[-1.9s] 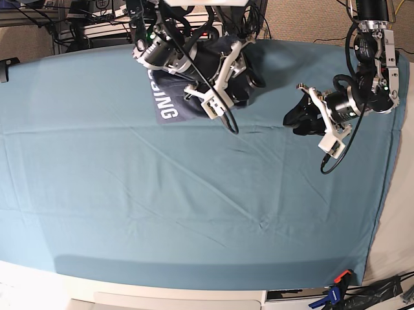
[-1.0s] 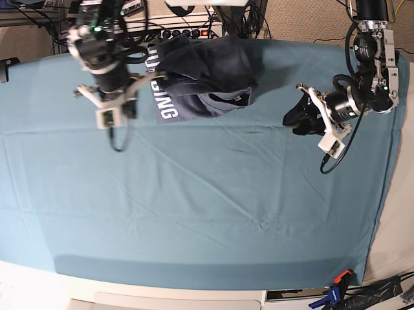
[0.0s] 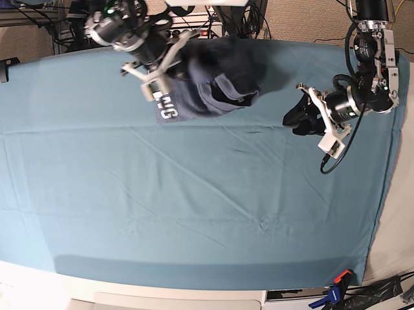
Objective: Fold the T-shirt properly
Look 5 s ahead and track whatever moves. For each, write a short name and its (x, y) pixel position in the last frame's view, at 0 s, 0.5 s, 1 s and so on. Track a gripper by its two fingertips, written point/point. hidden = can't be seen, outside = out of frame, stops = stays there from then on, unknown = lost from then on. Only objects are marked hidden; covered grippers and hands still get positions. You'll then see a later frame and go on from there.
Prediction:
robot's left gripper: (297, 132)/(288, 125) (297, 132)/(288, 125) (290, 85)/(289, 85) (287, 60)/(287, 59) (265, 35)/(265, 34) (239, 36)/(239, 35) (228, 41)/(228, 40) (221, 47)/(221, 46) (219, 48)/(218, 47) (252, 83)/(252, 83) (251, 52)/(250, 52)
robot's right gripper: (188, 69)/(187, 70) (208, 63)/(208, 64) (161, 118)/(160, 119) (147, 143)/(146, 143) (171, 149)/(170, 149) (150, 146)/(150, 147) (143, 144)/(142, 145) (144, 143)/(144, 143) (145, 132)/(144, 132) stops

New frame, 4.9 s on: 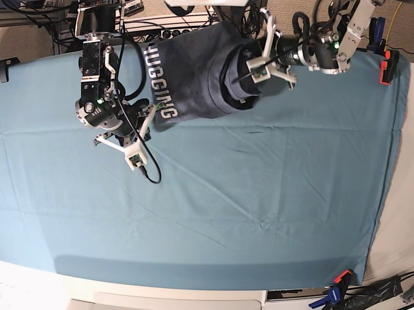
dark blue T-shirt with white lettering: (201, 74) (201, 74) (201, 74) (200, 75) (201, 79) (203, 85) (206, 90) (209, 93) (211, 95) (209, 94) (207, 96)
robot's left gripper: (246, 55)/(246, 55) (246, 46)/(246, 45) (234, 56)/(234, 55) (232, 54)/(232, 53) (214, 62)/(214, 61) (219, 61)/(218, 61) (243, 101)/(243, 100) (247, 138)/(247, 138) (303, 118)/(302, 118) (266, 78)/(266, 77) (244, 91)/(243, 90)
robot's right gripper: (145, 131)/(145, 131) (146, 131)/(146, 131) (146, 131)/(146, 131) (141, 129)/(141, 129) (144, 116)/(143, 117) (136, 116)/(136, 116) (138, 116)/(138, 116) (144, 114)/(144, 114) (144, 113)/(143, 114) (142, 114)/(142, 114) (146, 109)/(145, 109)

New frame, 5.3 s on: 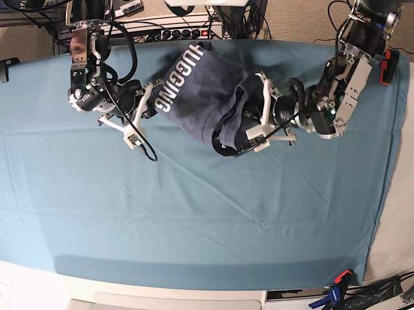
dark blue T-shirt with white lettering: (208, 98) (210, 97) (211, 96) (211, 96) (206, 98) (202, 101) (212, 100) (220, 98) (221, 98) (220, 99) (217, 99)
robot's left gripper: (245, 112)/(245, 112) (273, 131)/(273, 130) (308, 107)/(308, 107) (266, 75)/(266, 74) (247, 88)/(246, 88) (240, 97)/(239, 97) (242, 127)/(241, 127) (284, 142)/(284, 142) (282, 94)/(281, 93) (252, 81)/(252, 81) (247, 87)/(246, 87)
robot's right gripper: (152, 104)/(152, 104) (162, 97)/(162, 97) (154, 106)/(154, 106) (141, 117)/(141, 117) (147, 116)/(146, 116) (153, 107)/(152, 107) (172, 100)/(171, 100) (183, 97)/(183, 97) (176, 101)/(176, 101) stops

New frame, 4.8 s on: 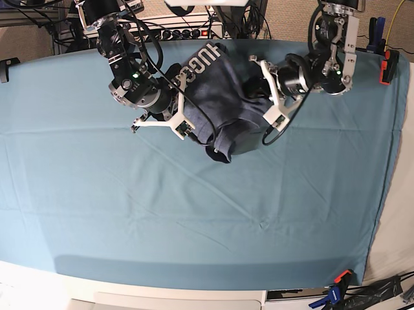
dark blue T-shirt with white lettering: (219, 99) (215, 99) (205, 108) (199, 111) (199, 113) stops
robot's left gripper: (246, 94)/(246, 93) (238, 85)/(238, 85) (215, 101)/(214, 100) (217, 120)/(216, 119) (246, 130)/(246, 129) (286, 150)/(285, 150) (352, 119)/(351, 119) (371, 11)/(370, 11) outside outside outside
robot's right gripper: (176, 100)/(176, 101) (172, 100)/(172, 101) (173, 92)/(172, 92) (175, 82)/(175, 82) (153, 81)/(152, 81) (83, 92)/(83, 92) (63, 70)/(63, 70) (60, 18)/(60, 19) outside outside (138, 1)/(138, 1)

